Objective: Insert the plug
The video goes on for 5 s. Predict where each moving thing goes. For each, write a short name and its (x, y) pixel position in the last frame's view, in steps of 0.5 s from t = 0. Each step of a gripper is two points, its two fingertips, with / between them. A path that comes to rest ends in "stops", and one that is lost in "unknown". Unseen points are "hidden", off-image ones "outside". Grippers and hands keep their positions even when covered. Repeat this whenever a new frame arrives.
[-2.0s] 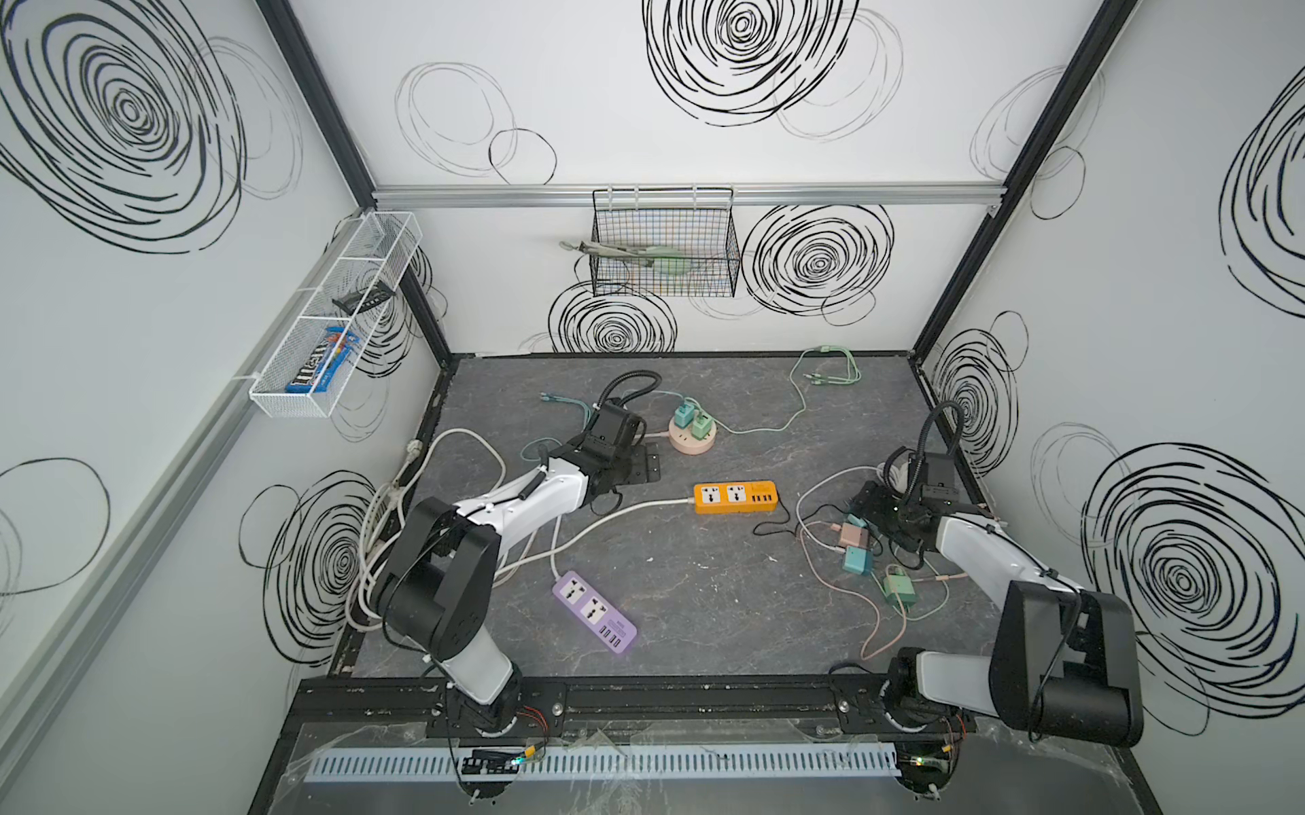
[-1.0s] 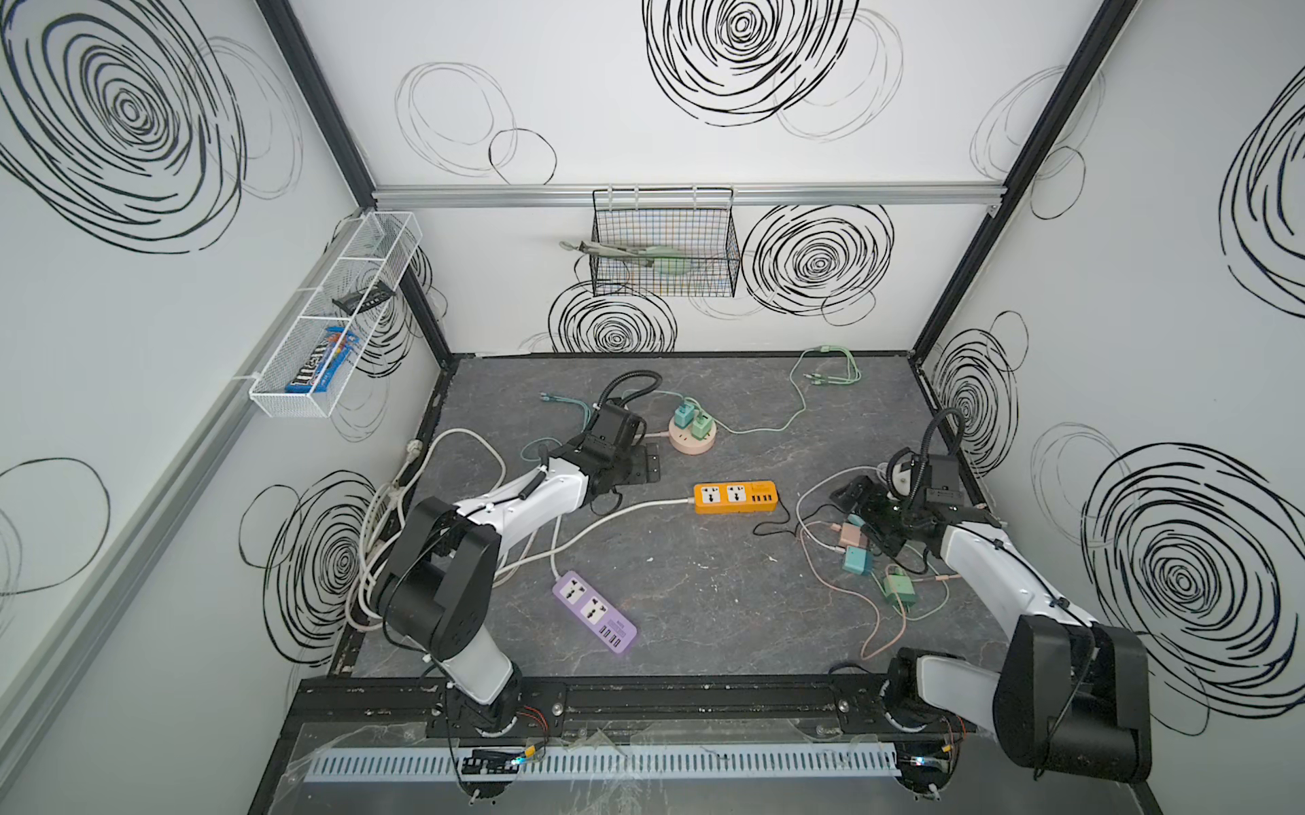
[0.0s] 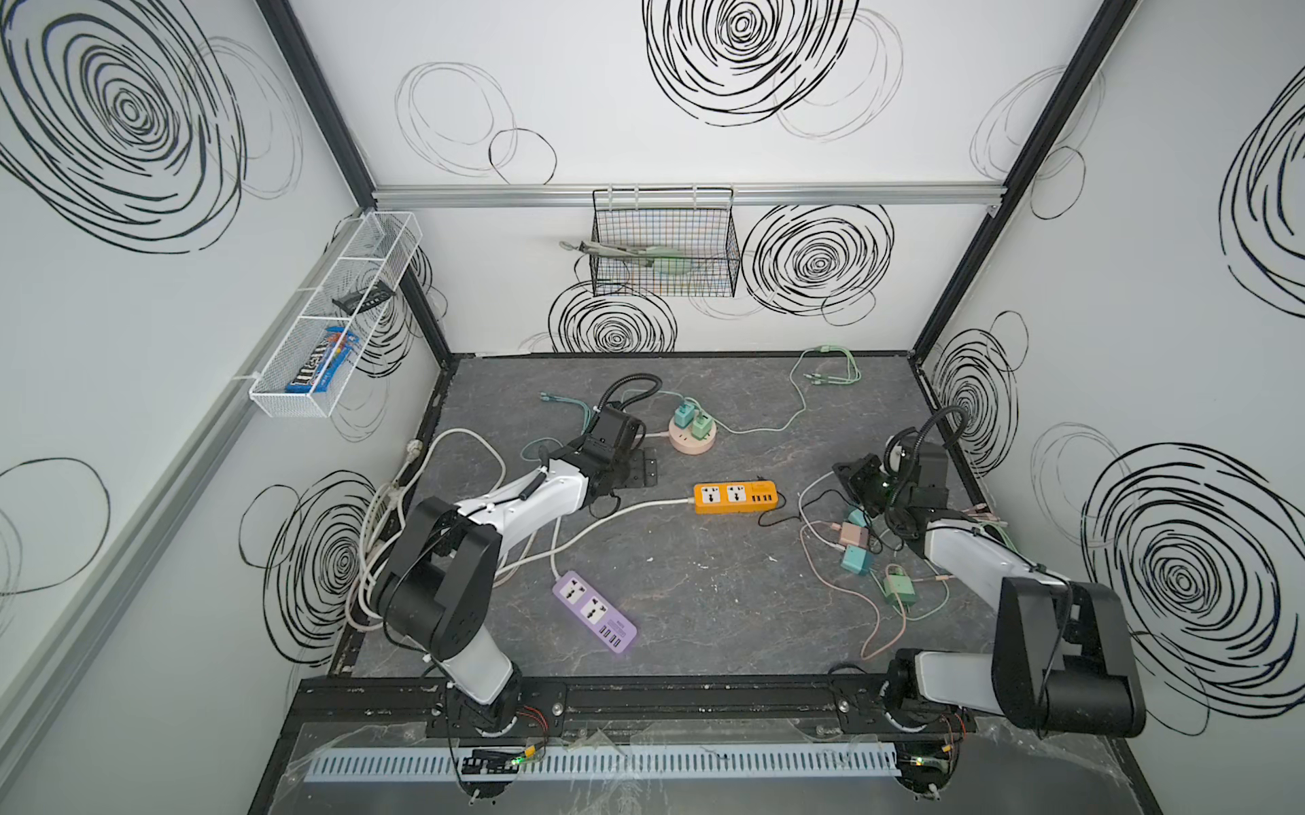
teal plug with black cable: (858, 518) (861, 515) (862, 517) hidden hidden hidden (862, 518) hidden hidden (826, 468) (705, 533)
right gripper: (850, 493)/(834, 469) (836, 477)/(824, 454) (822, 493)/(814, 472) (809, 509)/(808, 489) (806, 523)/(807, 504) (807, 526)/(821, 515) (807, 529)/(834, 526) (821, 492)/(832, 478) (834, 447)/(829, 424) (823, 426)/(814, 402) (739, 507)/(726, 479)

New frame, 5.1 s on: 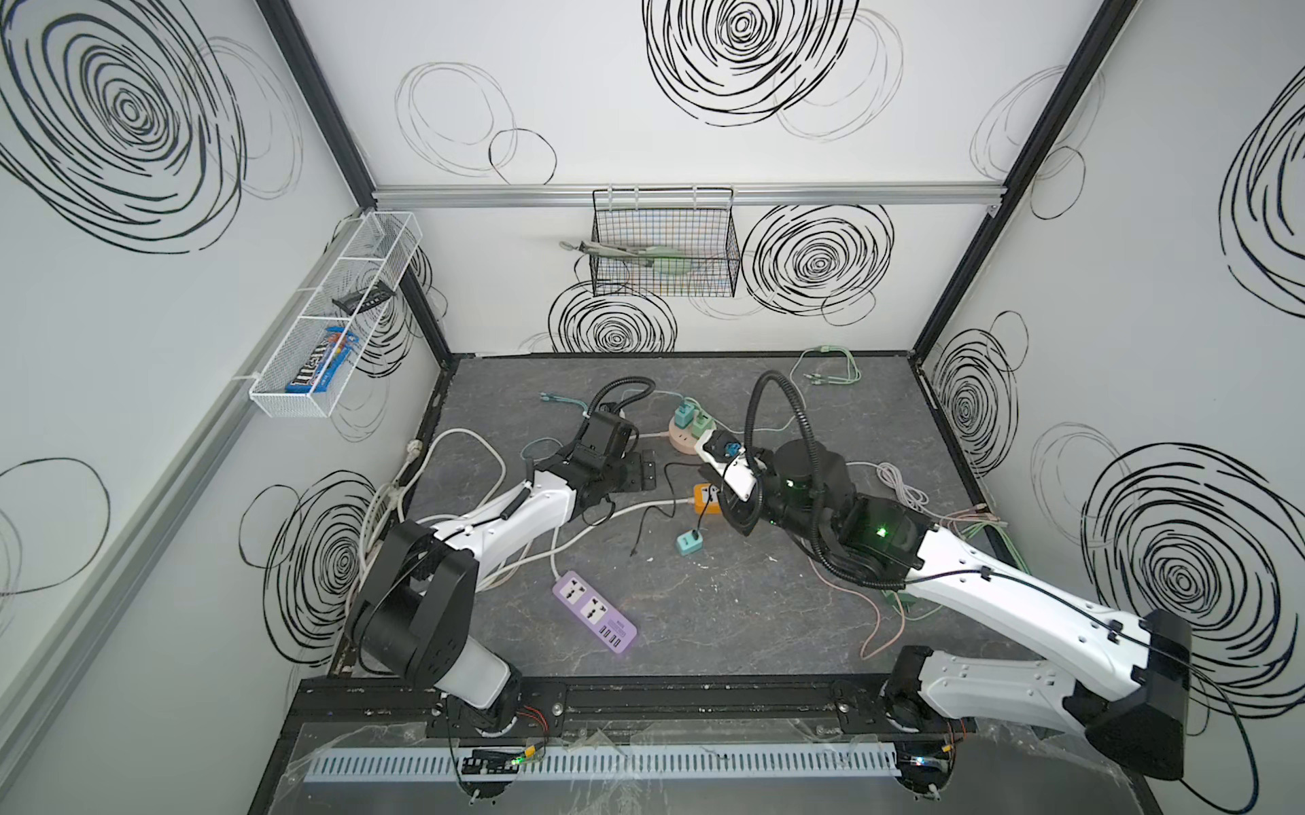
teal plug with black cable: (689, 542) (702, 551) (715, 560) (720, 566) hidden hidden hidden hidden (737, 506) (739, 498) (743, 491)
left gripper: (655, 485)/(655, 463) (679, 526)/(684, 500) (703, 566)/(714, 538) (710, 585)/(726, 556) (716, 607)/(744, 589) (714, 599)/(746, 585) (707, 592)/(740, 577) (710, 574)/(739, 558) (726, 522)/(740, 498) (729, 514)/(740, 491) (734, 509)/(743, 486)
right gripper: (728, 518)/(714, 489) (756, 518)/(742, 486) (784, 518)/(771, 483) (793, 522)/(783, 491) (803, 518)/(793, 493) (797, 501)/(787, 477) (789, 493)/(779, 466) (795, 490)/(783, 461) (813, 480)/(802, 449) (790, 484)/(784, 461) (772, 489)/(769, 470)

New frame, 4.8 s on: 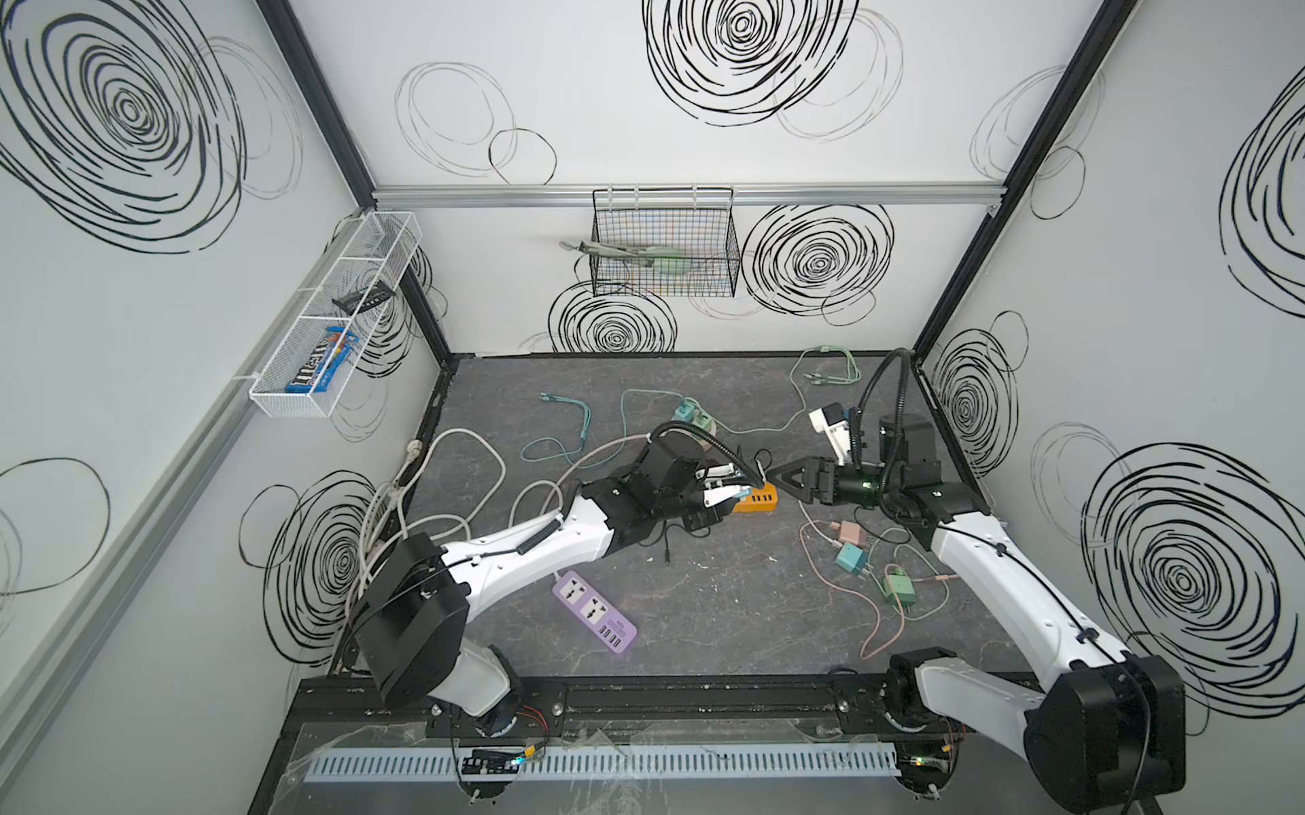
teal plug with black cable: (740, 493) (748, 489) (748, 489) (748, 486) (748, 479) (747, 480) (748, 481) (740, 484) (723, 477) (706, 468) (709, 476)
left gripper: (730, 509)/(740, 487) (740, 507)/(746, 485) (740, 507)/(746, 485) (727, 513)/(737, 490) (701, 526)/(717, 504) (700, 540)/(716, 516) (697, 543)/(713, 517) (668, 505)/(680, 475) (636, 475)/(644, 440) (612, 460)/(619, 423) (605, 460)/(611, 422)
right gripper: (777, 487)/(773, 469) (765, 493)/(763, 473) (757, 493)/(755, 474) (752, 491)/(752, 473) (752, 487)/(754, 471) (751, 489)/(753, 472) (752, 489)/(754, 473) (743, 490)/(745, 475) (726, 483)/(730, 468) (710, 474)/(716, 460) (708, 480)/(719, 472)

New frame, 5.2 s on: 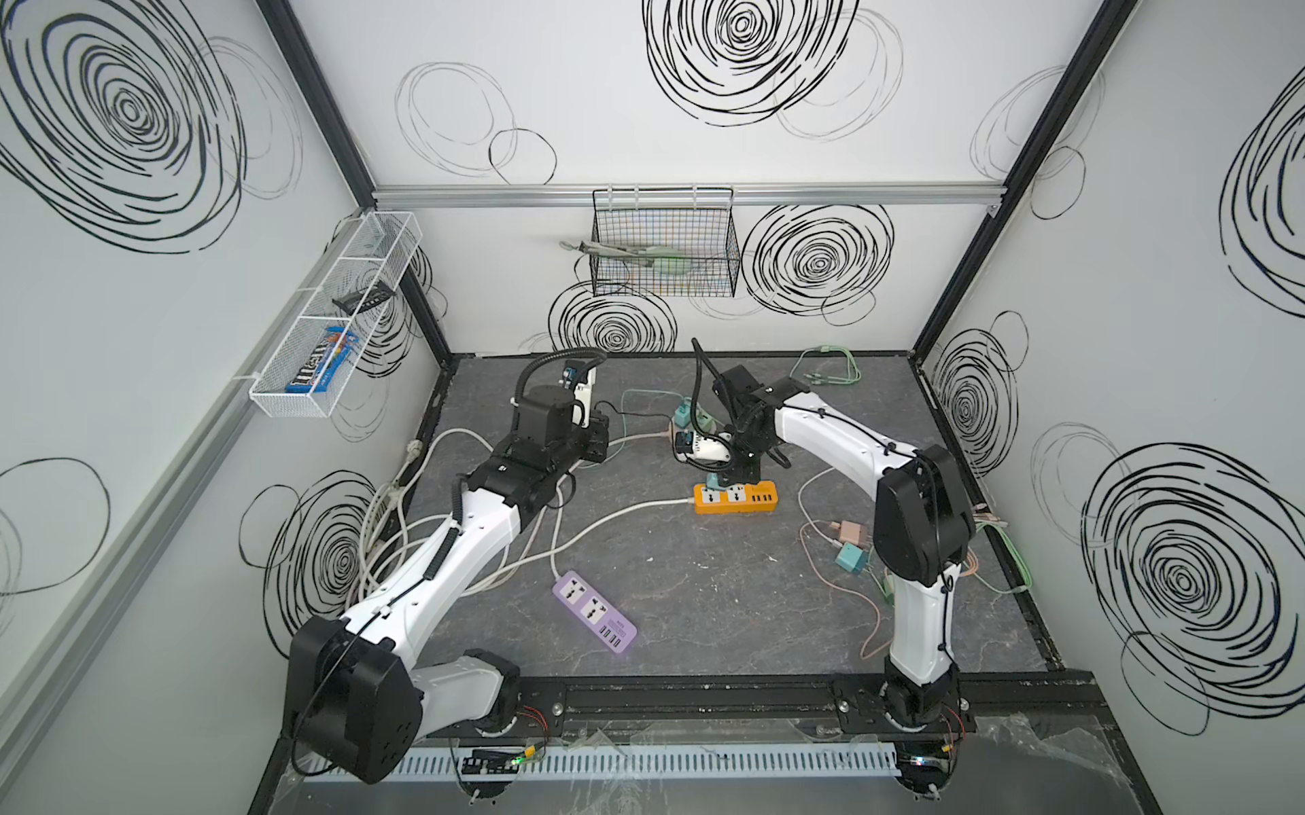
right gripper: (710, 483)/(724, 477) (705, 485)/(722, 481) (705, 487)/(721, 482) (704, 489)/(720, 483) (735, 478)/(746, 462) (774, 464)/(779, 436) (814, 450)/(812, 410) (824, 471)/(821, 436) (834, 491)/(830, 462) (844, 521)/(838, 498) (835, 545)/(825, 524)

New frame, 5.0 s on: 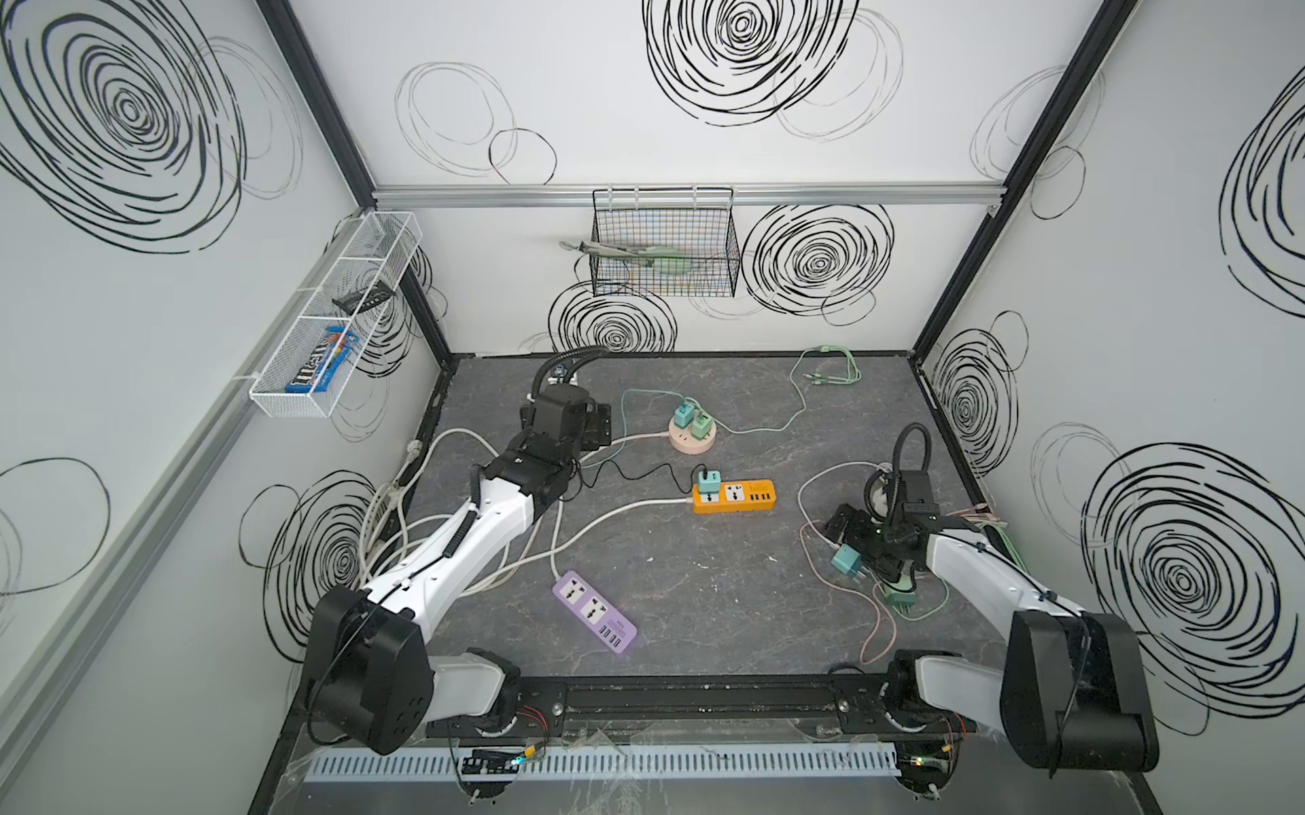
teal plug with white cable: (844, 558) (816, 566) hidden hidden hidden hidden hidden (743, 486) (725, 488) (718, 488) (713, 478)
left gripper: (608, 444)/(610, 407) (608, 444)/(610, 407) (609, 444)/(611, 407) (610, 444)/(612, 407) (615, 447)/(617, 410) (631, 453)/(634, 416) (667, 476)/(679, 447) (696, 494)/(713, 472) (710, 502)/(725, 482) (710, 502)/(726, 483) (707, 492)/(723, 474)
right gripper: (834, 546)/(824, 526) (803, 570)/(783, 554) (805, 571)/(791, 553) (807, 572)/(798, 552) (809, 565)/(801, 545) (800, 543)/(787, 519) (763, 514)/(765, 495) (737, 498)/(749, 484) (724, 502)/(734, 486) (721, 505)/(731, 488) (735, 508)/(740, 487)

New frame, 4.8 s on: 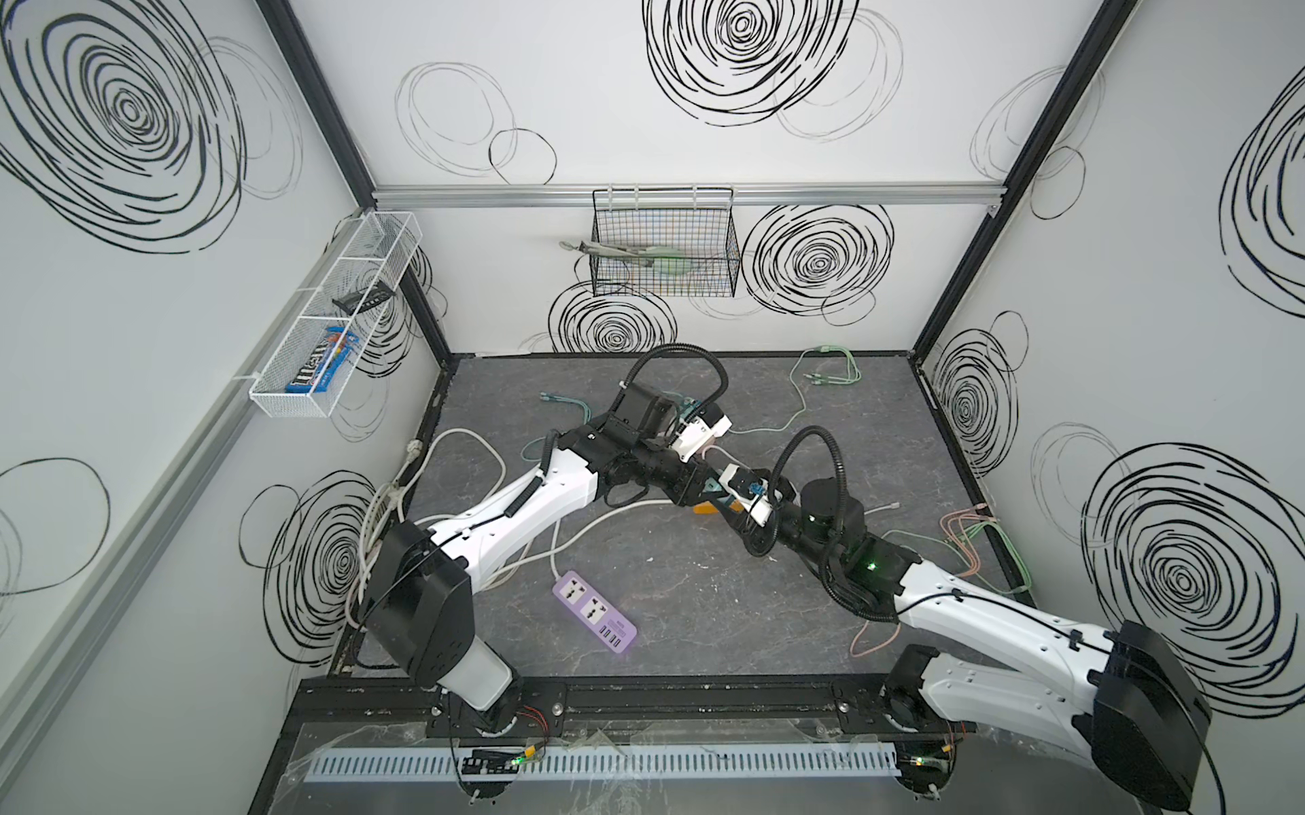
teal plug with white cable: (716, 487) (710, 467) (705, 454) (705, 454) (710, 459) (723, 471) hidden hidden hidden hidden hidden
left gripper: (710, 501)/(726, 483) (703, 482)/(720, 463) (699, 469)/(716, 450) (699, 469)/(716, 450) (703, 473)/(719, 455) (715, 485)/(730, 467) (726, 490)/(741, 473) (736, 493)/(752, 478) (741, 487)/(759, 476) (731, 486)/(750, 476) (724, 485)/(744, 475)
right gripper: (720, 505)/(730, 489) (753, 511)/(751, 485) (769, 520)/(760, 490) (763, 528)/(756, 501) (778, 525)/(774, 498) (802, 515)/(800, 478) (826, 477)/(831, 435) (851, 426)/(862, 387) (849, 417)/(853, 388) (852, 434)/(847, 407) (858, 442)/(848, 414)

